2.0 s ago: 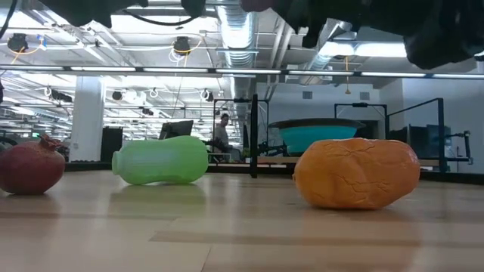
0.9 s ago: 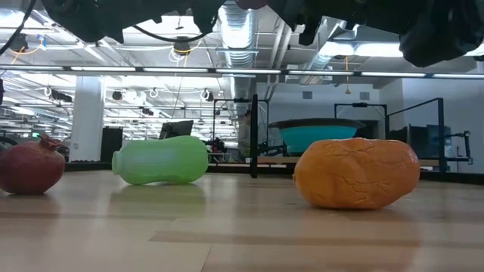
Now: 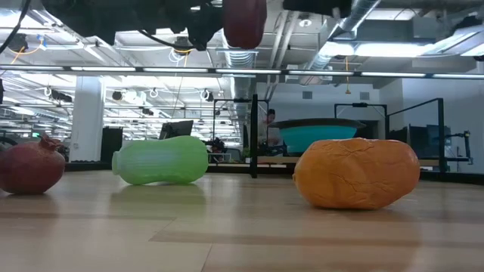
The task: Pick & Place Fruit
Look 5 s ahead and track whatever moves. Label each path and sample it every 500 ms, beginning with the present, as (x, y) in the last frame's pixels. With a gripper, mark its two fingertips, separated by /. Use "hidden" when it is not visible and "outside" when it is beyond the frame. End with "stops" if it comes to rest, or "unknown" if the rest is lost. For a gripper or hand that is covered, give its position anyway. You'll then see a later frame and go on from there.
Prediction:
red apple: (244, 20) (257, 40) (270, 59) (284, 75) (304, 81) (321, 97) (335, 116) (340, 119) (337, 120) (334, 120) (331, 121)
light green gourd: (162, 160) (162, 160) (162, 160) (162, 160) (162, 160) (162, 160) (162, 160) (165, 160) (184, 161) (202, 161) (217, 161)
robot's left gripper: (242, 10)/outside (242, 8)/outside (242, 10)/outside (236, 50)/(229, 25) (236, 49)/(230, 25) (236, 48)/(230, 25) (235, 50)/(230, 25) (235, 49)/(228, 23) (171, 86)/(163, 63) (132, 156)/(119, 128) (187, 104)/(162, 60)
robot's right gripper: outside/(282, 6) outside/(252, 11) outside/(250, 15) (282, 59)/(300, 73) (303, 53)/(320, 64) (309, 104)/(326, 108) (324, 112)/(344, 115) (333, 100)/(358, 103) (293, 38)/(308, 51) (230, 44)/(247, 61) (258, 65)/(271, 83)

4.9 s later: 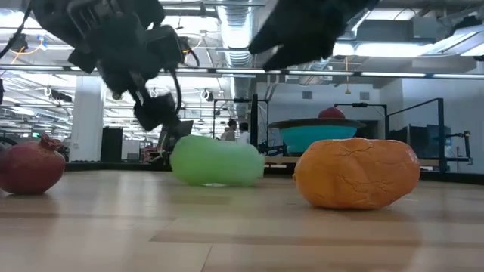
light green gourd: (216, 162) (220, 160) (219, 161) (224, 116) (231, 43) (228, 29) (227, 21) (226, 14) (226, 14) (264, 23) (298, 54)
robot's left gripper: (181, 120)/(160, 74) (207, 125)/(199, 113) (212, 156)/(209, 160) (219, 130)/(216, 127) (220, 39)/(215, 21) (222, 30)/(216, 11) (221, 20)/outside (221, 19)/outside (222, 18)/outside (217, 65)/(213, 45) (217, 64)/(215, 45)
robot's right gripper: (250, 52)/(264, 70) (283, 83)/(301, 96) (281, 85)/(299, 97) (302, 113)/(326, 132) (270, 83)/(297, 120) (263, 29)/(286, 69) outside/(283, 35) outside/(258, 16) outside/(247, 5) outside/(285, 8) (290, 35)/(305, 43)

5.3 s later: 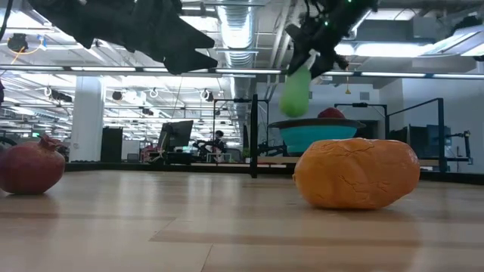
light green gourd: (296, 91) (296, 104) (296, 110) (297, 118) stops
orange papaya: (356, 174) (356, 174) (356, 174) (356, 174) (356, 174) (356, 174) (356, 174) (348, 173) (335, 171) (322, 142) (310, 96)
robot's left gripper: (217, 63)/(215, 45) (218, 62)/(215, 43) (218, 60)/(215, 42) (218, 60)/(215, 40) (218, 60)/(215, 40) (217, 55)/(210, 32) (215, 58)/(207, 35) (216, 57)/(208, 34) stops
robot's right gripper: (289, 75)/(302, 81) (290, 88)/(303, 98) (288, 96)/(302, 106) (291, 98)/(308, 109) (290, 77)/(304, 86) outside/(295, 32) (370, 38)/(344, 87) (365, 141)/(347, 147) (349, 164)/(334, 165) (336, 175)/(330, 174) (312, 70)/(322, 74)

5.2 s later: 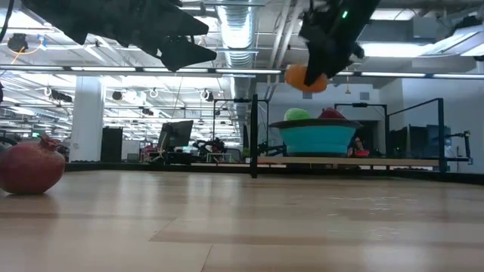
orange papaya: (306, 78) (309, 104) (309, 111) (308, 116) stops
dark round fruit: hidden hidden hidden hidden hidden hidden hidden hidden hidden (209, 149) (245, 159)
robot's left gripper: (216, 55)/(209, 31) (216, 55)/(209, 31) (216, 55)/(209, 31) (216, 55)/(209, 31) (212, 52)/(202, 27) (131, 80)/(114, 44) outside outside (67, 144)/(64, 136) (225, 165)/(233, 155) (243, 159)/(247, 149)
robot's right gripper: (307, 84)/(318, 85) (308, 110)/(321, 108) (308, 111)/(321, 109) (306, 112)/(323, 109) (288, 69)/(304, 73) (250, 63)/(269, 73) (236, 76)/(258, 83) (235, 79)/(256, 85) (285, 35)/(298, 49) (373, 9)/(379, 38) (338, 97)/(350, 107)

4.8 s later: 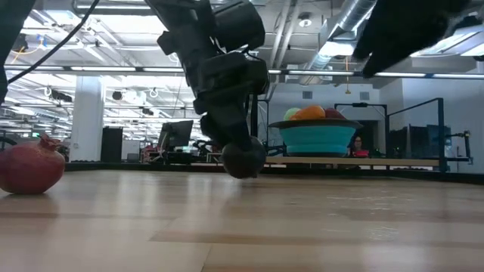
dark round fruit: (244, 157) (248, 162) (256, 166) (279, 166) (267, 166) (263, 165) (265, 165) (311, 80) (335, 76) (337, 107) (340, 119)
robot's left gripper: (241, 160)/(247, 149) (246, 157)/(249, 148) (239, 165)/(241, 155) (225, 119)/(221, 99) (192, 122)/(192, 102) (189, 126)/(189, 105) (190, 125)/(191, 103) (192, 123)/(193, 100) (197, 118)/(198, 95) stops
robot's right gripper: (355, 59)/(364, 75) (321, 109)/(337, 119) (289, 118)/(310, 126) (287, 146)/(311, 150) (283, 155)/(302, 149) (245, 177)/(262, 161) (238, 175)/(253, 167) (298, 91)/(306, 98) (323, 74)/(338, 77) (324, 111)/(340, 110) (323, 116)/(344, 114)

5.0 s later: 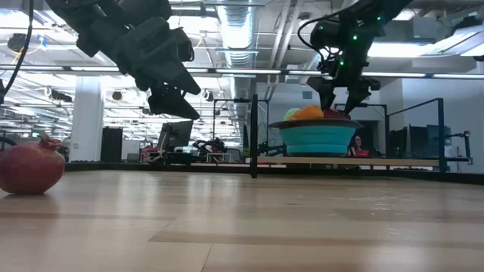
red pomegranate: (30, 167) (30, 167) (30, 167) (30, 167) (30, 167) (39, 167) (60, 167) (68, 168) (128, 142) (312, 67) (318, 77)
robot's left gripper: (199, 117)/(199, 93) (196, 114)/(192, 87) (118, 93)/(77, 56) (43, 136)/(4, 110) (18, 165)/outside (25, 187)/(2, 158) (51, 193)/(37, 166) (54, 192)/(39, 166) (57, 178)/(39, 147) (72, 170)/(58, 140) (80, 165)/(68, 135)
robot's right gripper: (323, 116)/(344, 114) (315, 76)/(333, 81) (281, 35)/(292, 52) (195, 42)/(215, 57) (129, 75)/(147, 94) (98, 111)/(107, 122) (50, 176)/(77, 172) (44, 173)/(74, 177) (111, 165)/(127, 166) (323, 73)/(322, 69) (311, 87)/(317, 82)

